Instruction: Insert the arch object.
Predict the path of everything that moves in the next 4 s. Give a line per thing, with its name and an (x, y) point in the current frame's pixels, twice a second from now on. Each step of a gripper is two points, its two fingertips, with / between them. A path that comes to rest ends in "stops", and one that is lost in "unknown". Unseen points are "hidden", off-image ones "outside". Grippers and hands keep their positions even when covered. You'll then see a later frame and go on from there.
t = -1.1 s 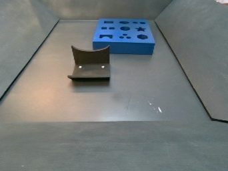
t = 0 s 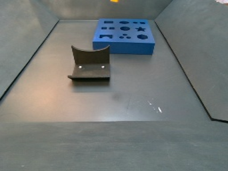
orange arch block: (114, 0) (113, 4) (113, 9) (111, 14) (105, 23) (105, 22) (104, 22) (105, 26) (105, 30)
robot gripper: outside outside outside (111, 10)/(110, 7) (105, 19)/(105, 16) (105, 18)/(105, 15) (104, 18)/(104, 16) (104, 22)/(104, 19) (105, 26)/(105, 23)

